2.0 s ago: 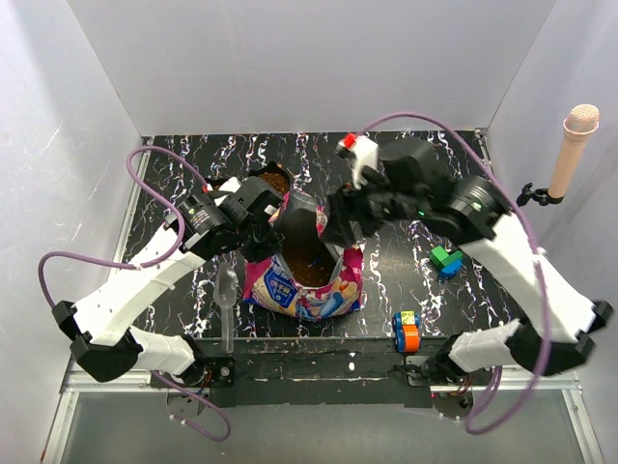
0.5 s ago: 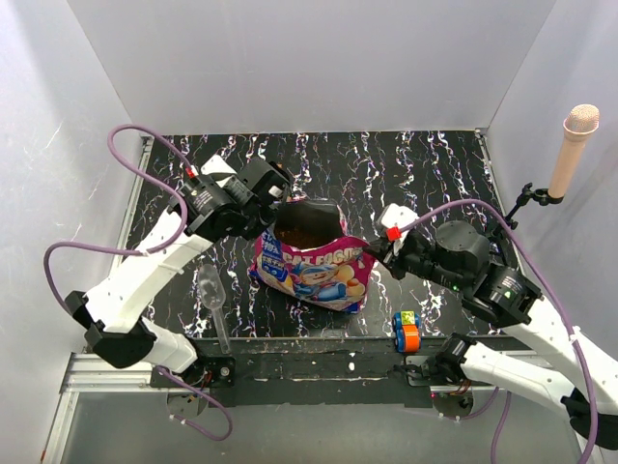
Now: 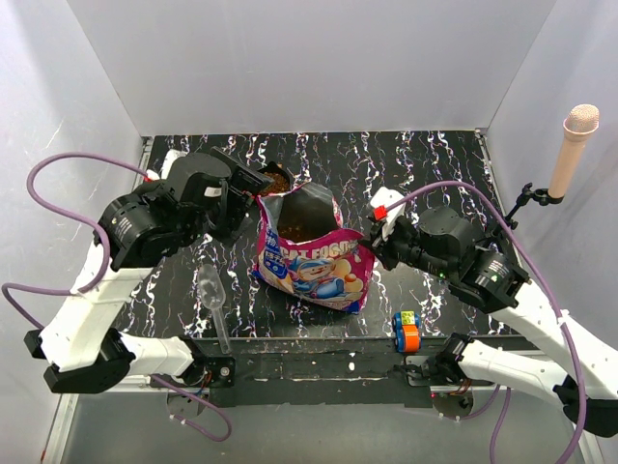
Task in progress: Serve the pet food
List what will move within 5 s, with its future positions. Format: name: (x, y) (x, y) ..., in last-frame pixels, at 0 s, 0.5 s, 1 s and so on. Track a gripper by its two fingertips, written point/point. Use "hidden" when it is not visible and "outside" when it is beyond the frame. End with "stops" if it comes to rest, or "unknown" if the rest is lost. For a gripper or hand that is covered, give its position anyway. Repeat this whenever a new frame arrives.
pink and blue cat food bag: (312, 250) (312, 251) (314, 258) (305, 259) (306, 258) (303, 257) (297, 257) stops
robot's left gripper: (249, 218)/(270, 179) (255, 215)/(267, 178) (257, 209)/(258, 207) (248, 218)/(248, 215) (246, 217)/(246, 214) (244, 216)/(245, 213) (240, 213)/(240, 210) (233, 221)/(234, 218) (230, 218)/(231, 216) (223, 220)/(234, 191) (255, 254)/(259, 208)
robot's right gripper: (359, 238)/(360, 236) (363, 242)/(364, 240) (369, 239)/(371, 237) (338, 262)/(352, 227) (340, 231)/(342, 227) (322, 247)/(334, 213) (276, 249)/(284, 212) (314, 237)/(330, 199) (345, 226)/(347, 224) (346, 231)/(348, 229) (345, 232)/(347, 230)

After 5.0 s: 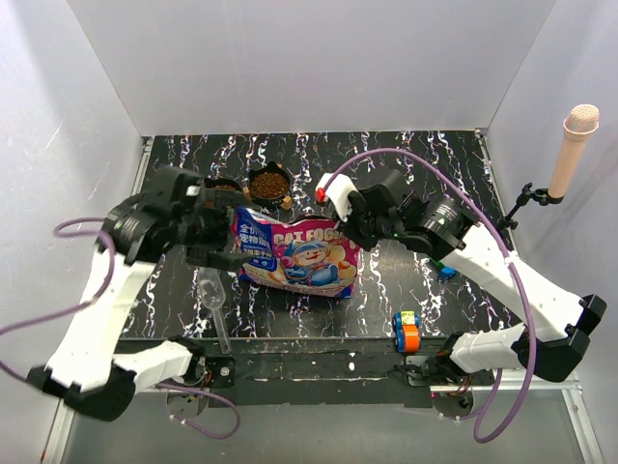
pink and blue cat food bag: (296, 255) (300, 258) (305, 261) (306, 262) stops
robot's left gripper: (254, 254)/(258, 208) (273, 233)/(276, 210) (260, 230)/(260, 228) (259, 230)/(260, 228) (263, 227)/(263, 225) (264, 228)/(263, 226) (259, 233)/(260, 212) (288, 231)/(289, 227) (289, 230)/(289, 227) (306, 230)/(306, 228) (293, 242)/(295, 221)
robot's right gripper: (345, 232)/(347, 230) (349, 235)/(350, 233) (325, 251)/(337, 226) (281, 240)/(289, 219) (290, 233)/(293, 226) (309, 234)/(313, 227) (316, 233)/(317, 230) (316, 234)/(321, 224) (335, 233)/(337, 231) (339, 232)/(344, 227) (335, 237)/(343, 227)

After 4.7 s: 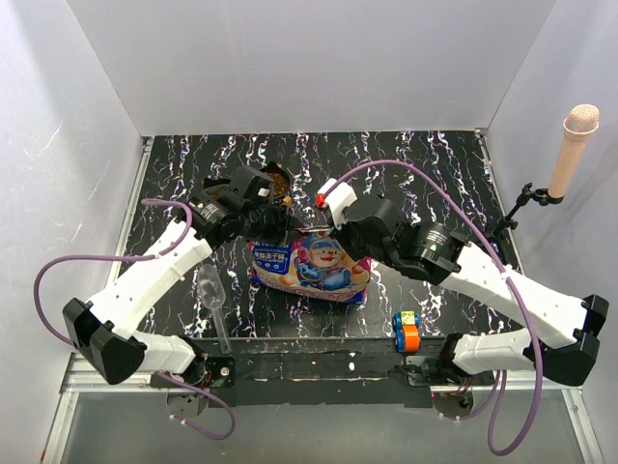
robot's left gripper: (306, 232)/(306, 230) (281, 232)/(282, 220) (274, 224)/(274, 213) (274, 222)/(274, 219) (275, 222)/(275, 219) (274, 223)/(274, 221) stops
robot's right gripper: (341, 234)/(343, 232) (323, 234)/(331, 222) (302, 227)/(304, 224) (301, 230)/(305, 224) (280, 222)/(286, 214) (288, 225)/(298, 213) (300, 229)/(304, 222) (311, 229)/(316, 222) (319, 227)/(323, 223) (328, 226)/(335, 220) (342, 223)/(348, 218)

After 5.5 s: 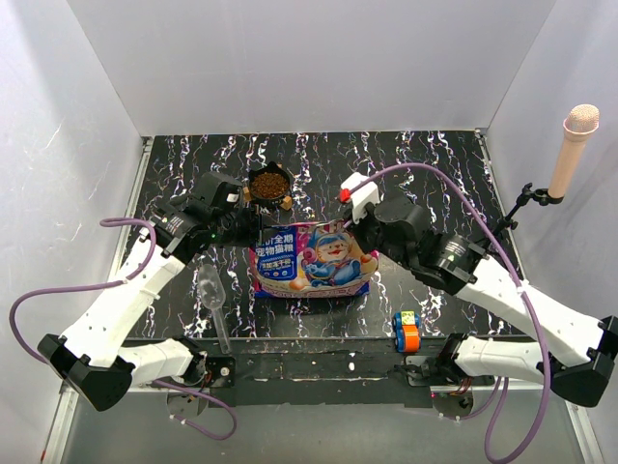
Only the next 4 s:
robot's left gripper: (277, 227)/(277, 225) (278, 227)/(278, 225) (267, 233)/(267, 231) (259, 240)/(259, 219) (253, 233)/(253, 231) (248, 235)/(248, 230) (245, 250)/(243, 216) (186, 159)/(187, 110) (115, 105)/(141, 62)
robot's right gripper: (350, 222)/(356, 217) (358, 222)/(364, 216) (414, 218)/(417, 216) (387, 237)/(410, 218) (383, 233)/(405, 214) (385, 230)/(408, 211) (390, 226)/(414, 206) (440, 150)/(486, 143) (478, 132)/(537, 129)

